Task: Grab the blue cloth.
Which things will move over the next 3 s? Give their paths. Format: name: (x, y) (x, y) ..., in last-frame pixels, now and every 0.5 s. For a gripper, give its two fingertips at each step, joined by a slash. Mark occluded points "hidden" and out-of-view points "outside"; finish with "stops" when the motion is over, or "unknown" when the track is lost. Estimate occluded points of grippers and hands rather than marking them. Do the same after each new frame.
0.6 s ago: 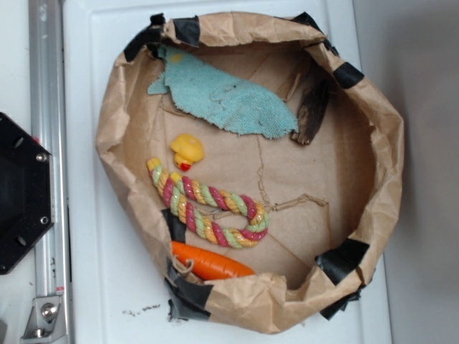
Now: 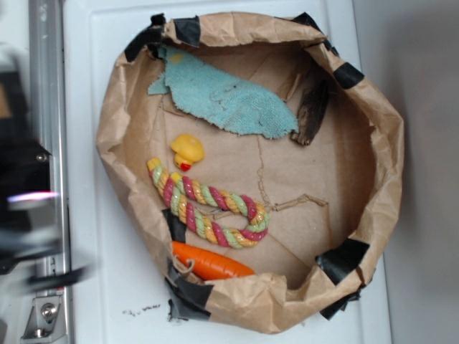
blue cloth: (223, 95) (223, 95) (223, 95) (223, 95) (223, 95) (238, 106) (252, 117)
robot's right gripper: (26, 120)/(41, 235) (217, 86)/(231, 166) (248, 77)/(251, 143) (231, 59)/(235, 119) (234, 67)/(238, 103) (238, 82)/(240, 101) (285, 142)/(286, 166)

